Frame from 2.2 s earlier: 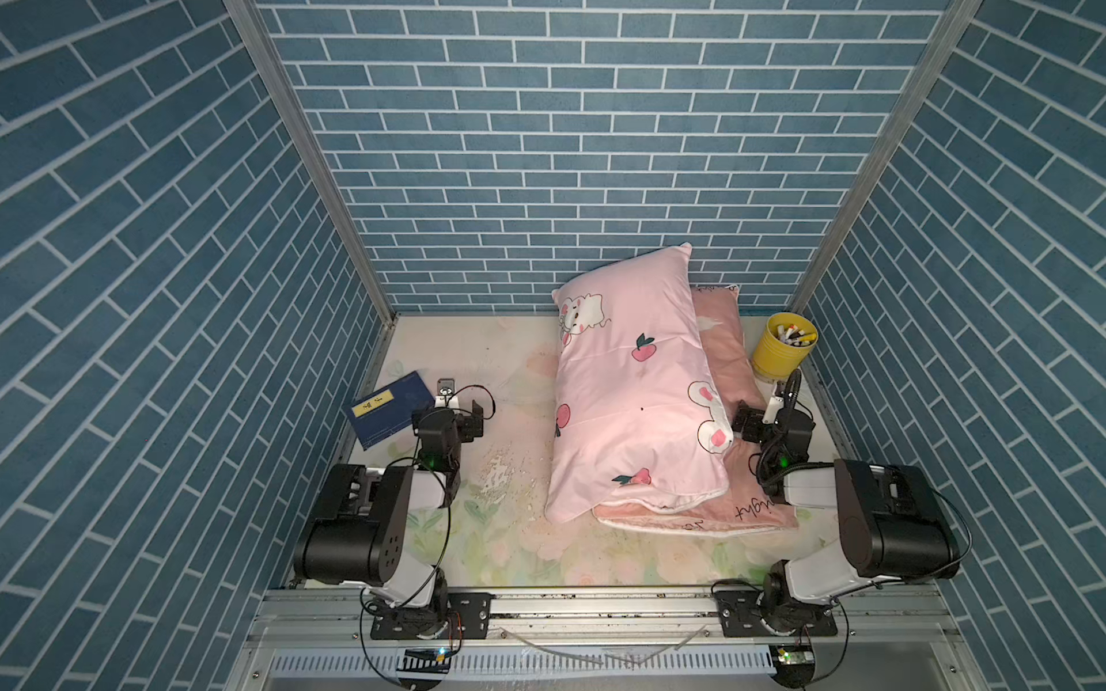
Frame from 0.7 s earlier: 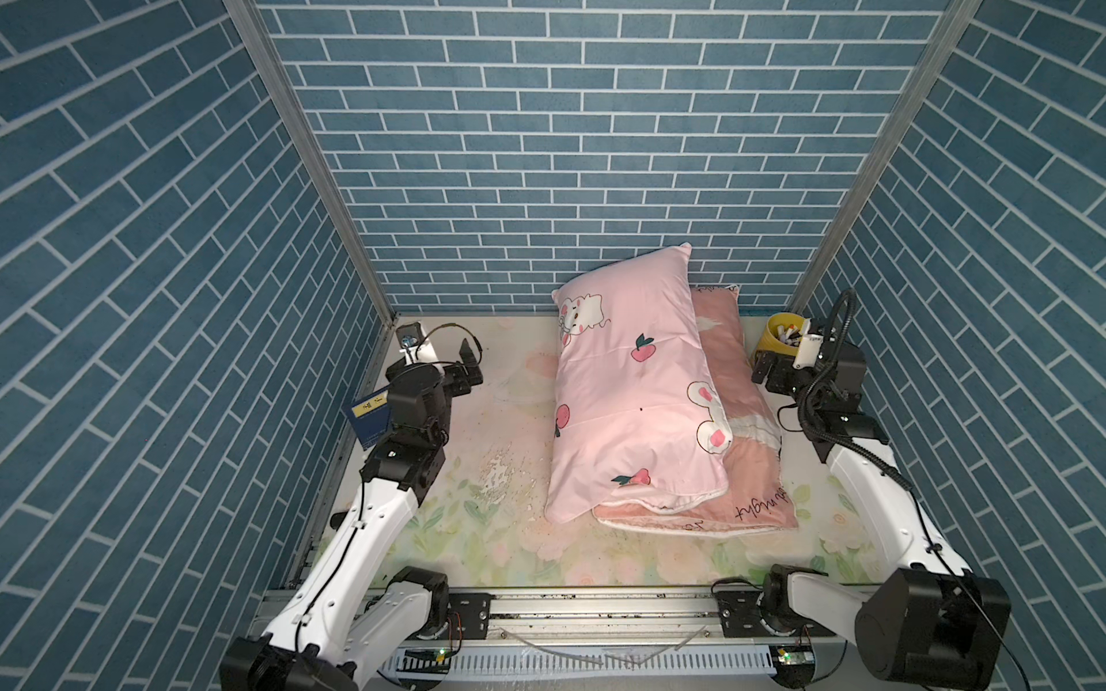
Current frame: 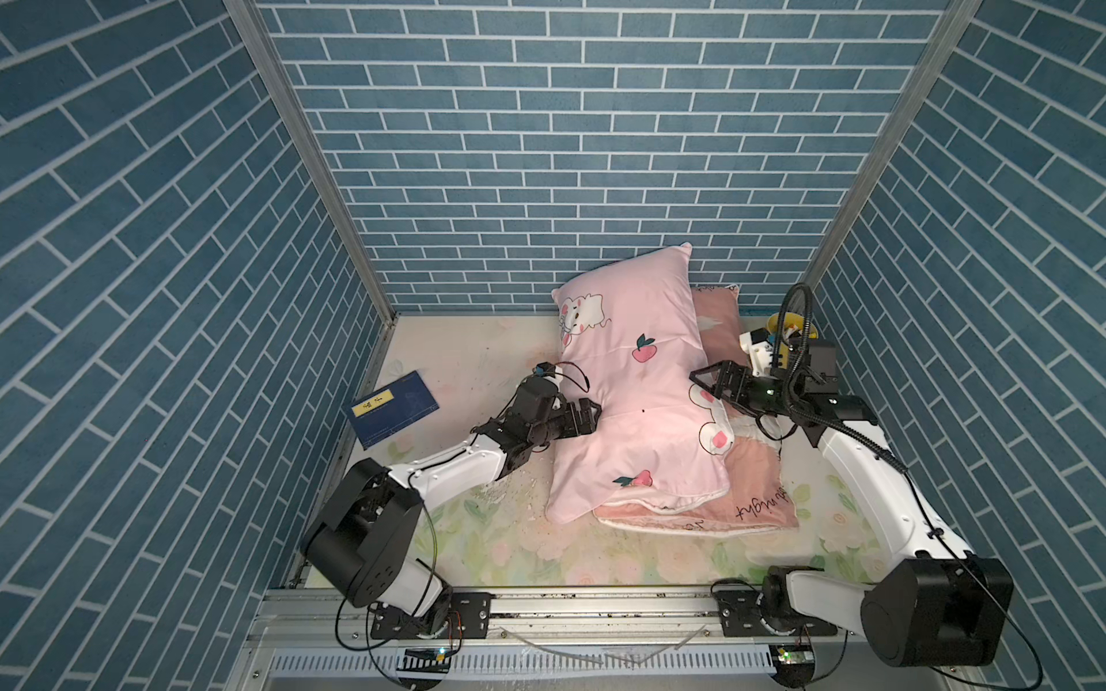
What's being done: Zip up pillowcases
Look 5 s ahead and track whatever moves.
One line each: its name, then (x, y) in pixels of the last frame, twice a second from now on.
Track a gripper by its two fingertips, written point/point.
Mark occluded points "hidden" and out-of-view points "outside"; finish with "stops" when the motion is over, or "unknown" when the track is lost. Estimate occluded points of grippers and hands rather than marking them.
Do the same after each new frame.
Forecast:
light pink pillow with cartoon print: (634, 389) (634, 385) (592, 389) (548, 398) (526, 405) stops
robot's left gripper: (566, 415)/(601, 410) (595, 400)/(595, 400) (566, 373)/(567, 373) (487, 397)/(489, 396) (491, 411)/(494, 410) (481, 385)/(516, 377) (533, 412)/(559, 405) (529, 406)/(552, 397) stops
robot's right gripper: (692, 376)/(715, 390) (690, 392)/(690, 392) (655, 376)/(656, 376) (585, 397)/(586, 397) (582, 405)/(583, 405) (598, 414)/(617, 416) (607, 438)/(622, 438) (604, 443)/(620, 440) (592, 463)/(604, 458) (602, 497)/(610, 495) (605, 501)/(609, 501)

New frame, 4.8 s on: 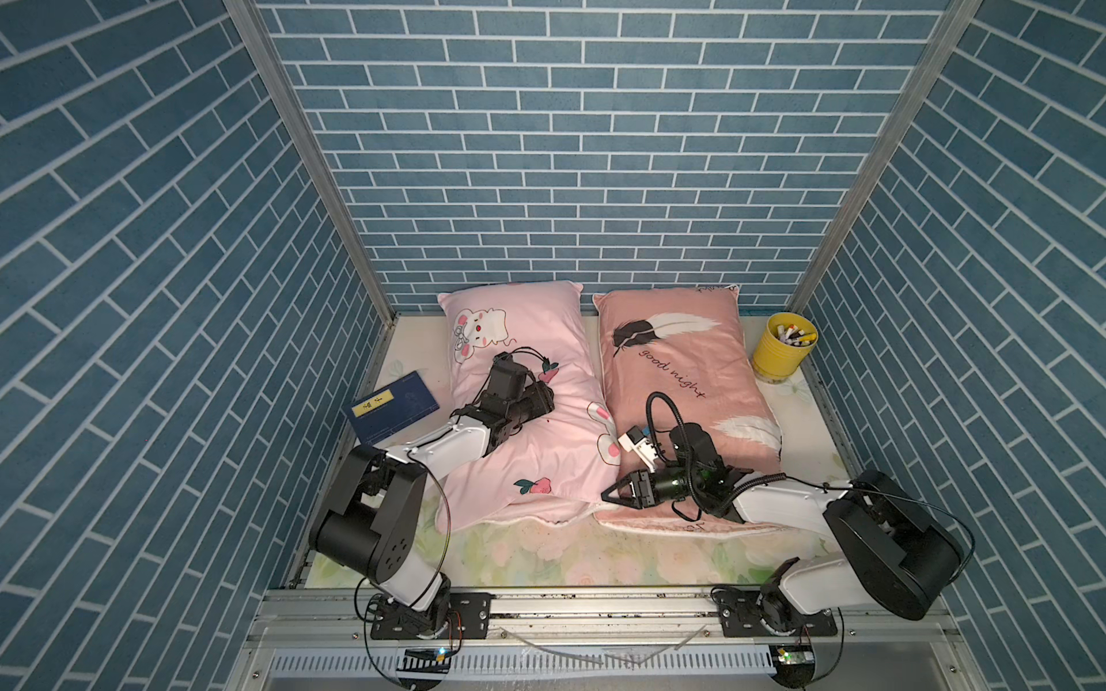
robot's left gripper: (529, 402)/(551, 393) (523, 401)/(553, 389) (493, 401)/(536, 396) (571, 475)/(588, 474) (595, 487)/(606, 484) (594, 490)/(607, 485) (598, 487)/(606, 483) (598, 487)/(604, 485) (600, 491)/(604, 489) stops

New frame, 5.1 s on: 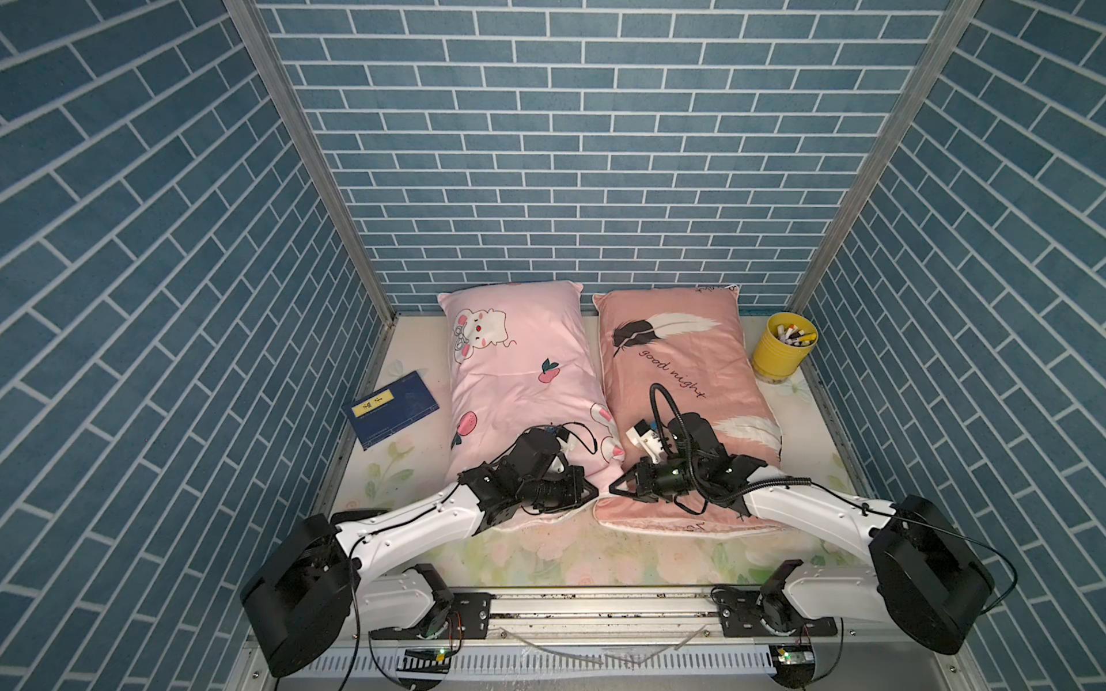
robot's left gripper: (598, 494)/(598, 494) (586, 503)/(587, 503) (568, 514)/(568, 514) (549, 520)/(550, 520) (539, 523)/(540, 523) (526, 529)/(527, 529) (507, 536)/(507, 535) (493, 537)/(493, 537) (484, 536)/(484, 536) (468, 527)/(479, 524) (446, 481)/(497, 472)
robot's right gripper: (612, 488)/(612, 488) (619, 487)/(620, 488) (626, 486)/(626, 486) (630, 480)/(631, 480) (634, 475)/(635, 475) (637, 468)/(637, 468) (639, 467)/(640, 467) (643, 461)/(644, 462) (646, 459)/(647, 459) (645, 460)/(646, 460) (635, 461)/(668, 465)

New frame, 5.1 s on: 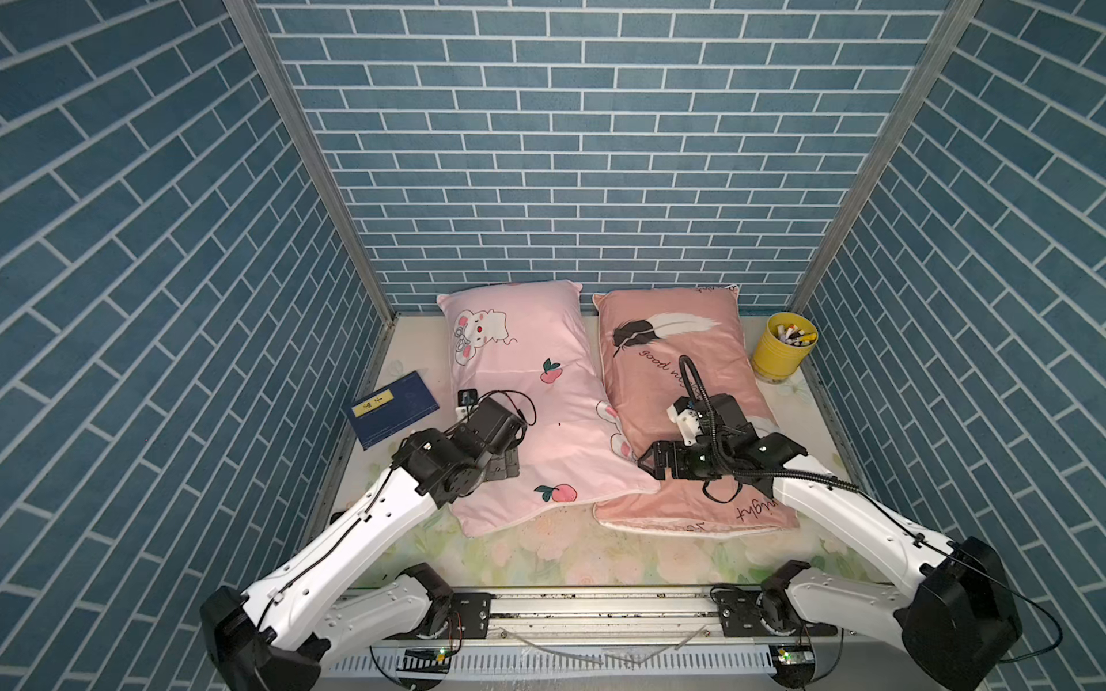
light pink pillow with cartoon print: (534, 408) (534, 408) (529, 406) (506, 399) (498, 400) stops
salmon pillow with feather print: (686, 415) (686, 415) (686, 415) (686, 415) (686, 415) (686, 415) (683, 415) (669, 414) (657, 413) stops
robot's left gripper: (455, 460)/(506, 454) (588, 412)/(628, 419) (599, 449)/(631, 457) (549, 453)/(581, 455) (591, 411)/(628, 411) (641, 419)/(671, 421) (621, 418)/(646, 421) (610, 389)/(639, 390) (633, 414)/(660, 416) (632, 408)/(658, 410) (628, 402)/(654, 403)
robot's right gripper: (640, 461)/(674, 464) (689, 429)/(732, 436) (737, 422)/(779, 439) (739, 420)/(774, 440) (710, 421)/(739, 439) (725, 420)/(757, 436) (740, 430)/(770, 446) (702, 431)/(725, 443) (689, 436)/(715, 448) (713, 460)/(740, 479) (707, 471)/(736, 492)

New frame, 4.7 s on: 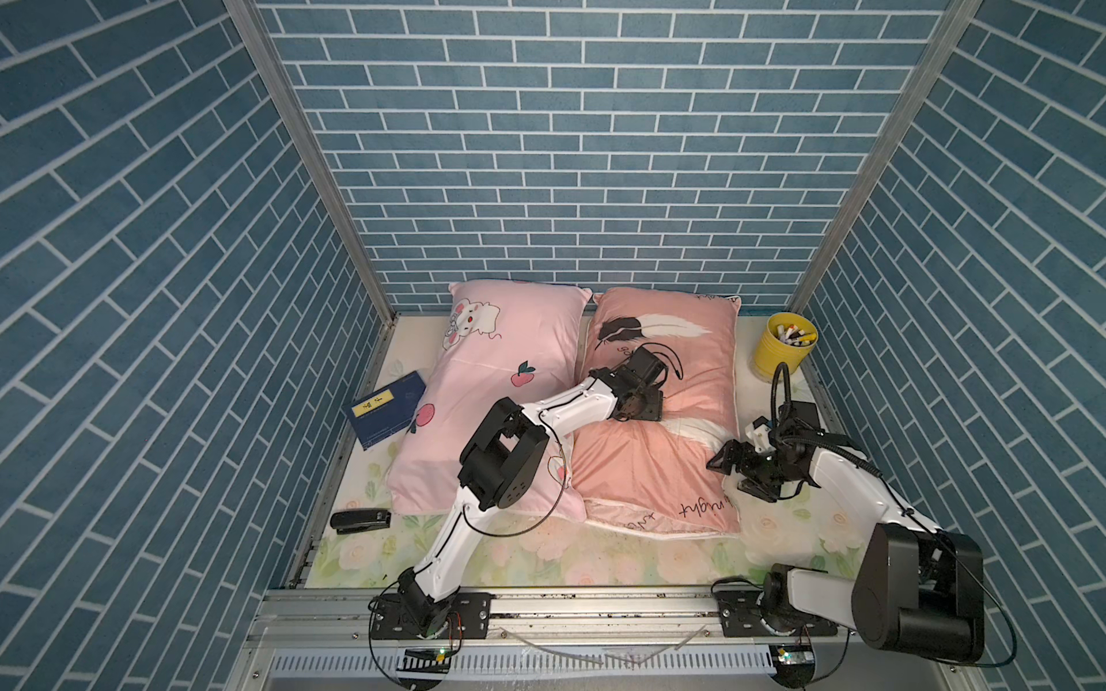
robot's left gripper: (631, 406)/(656, 408) (627, 401)/(653, 402) (627, 400)/(652, 401) (625, 399)/(649, 398) (623, 396)/(646, 395) (623, 396)/(646, 395) (622, 396)/(646, 395) (620, 391)/(650, 388) (595, 375)/(634, 377) (685, 459)/(704, 457) (702, 471)/(716, 465)
robot's right gripper: (710, 463)/(738, 483) (702, 481)/(731, 503) (694, 482)/(718, 503) (716, 492)/(730, 507) (723, 497)/(733, 511) (723, 495)/(730, 507) (724, 497)/(726, 499) (728, 503)/(728, 503) (728, 496)/(729, 496) (720, 484)/(721, 485) (714, 455)/(715, 456)

